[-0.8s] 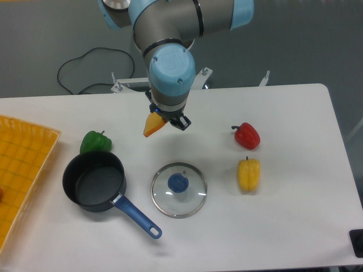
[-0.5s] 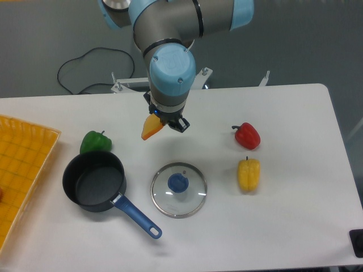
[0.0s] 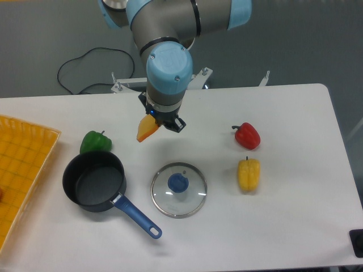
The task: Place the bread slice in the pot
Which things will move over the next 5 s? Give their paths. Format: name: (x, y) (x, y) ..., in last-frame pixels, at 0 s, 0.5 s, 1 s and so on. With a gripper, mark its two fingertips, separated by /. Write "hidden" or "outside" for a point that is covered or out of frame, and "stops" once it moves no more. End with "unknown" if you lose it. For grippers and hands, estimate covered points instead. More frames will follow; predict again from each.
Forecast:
orange bread slice: (150, 127) (127, 142) (103, 158) (87, 168) (82, 169) (79, 169) (75, 168) (73, 167) (73, 169) (74, 171) (76, 172)
gripper: (160, 122)/(160, 122) (136, 130)/(136, 130) (109, 144)/(109, 144) (97, 160)/(97, 160) (91, 162)/(91, 162) (88, 161)/(88, 161) (84, 160)/(84, 160) (80, 159)/(80, 159) (82, 161)/(82, 161) (84, 164)/(84, 164) (89, 167)/(87, 166)

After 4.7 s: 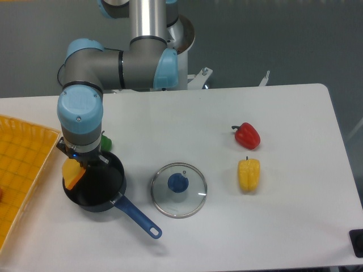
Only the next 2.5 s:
orange bread slice: (74, 171) (77, 172) (79, 173) (84, 176) (90, 180) (95, 183)
gripper: (85, 165)/(85, 165) (91, 169)/(88, 167) (95, 171)/(89, 168) (98, 173)/(91, 170) (107, 178)/(88, 169) (117, 181)/(87, 166)

